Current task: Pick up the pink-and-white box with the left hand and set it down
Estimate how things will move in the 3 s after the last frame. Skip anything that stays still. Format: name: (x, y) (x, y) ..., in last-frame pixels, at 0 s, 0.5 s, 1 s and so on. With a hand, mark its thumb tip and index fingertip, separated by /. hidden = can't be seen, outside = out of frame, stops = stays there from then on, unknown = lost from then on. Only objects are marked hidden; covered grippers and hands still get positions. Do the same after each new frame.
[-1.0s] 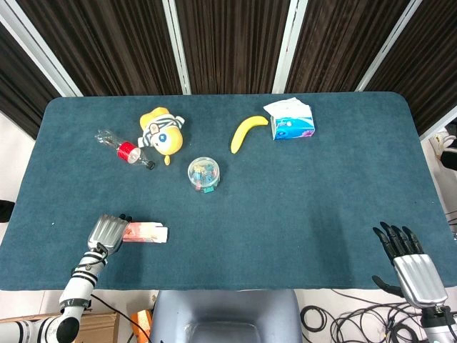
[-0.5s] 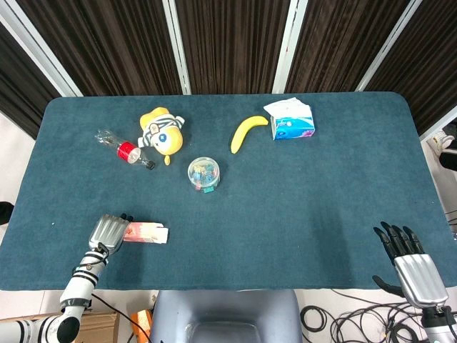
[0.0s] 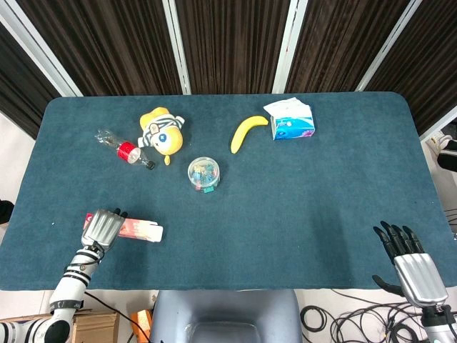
pink-and-white toothpaste box: (124, 227) (96, 211) (91, 210) (85, 202) (84, 194) (111, 240) (108, 241)
left robot hand: (116, 232)/(125, 214) (100, 217)/(102, 198) (101, 217)/(101, 198) (97, 210)/(97, 191) (81, 203)/(85, 181) (98, 246)/(105, 227) (95, 251)/(108, 213)

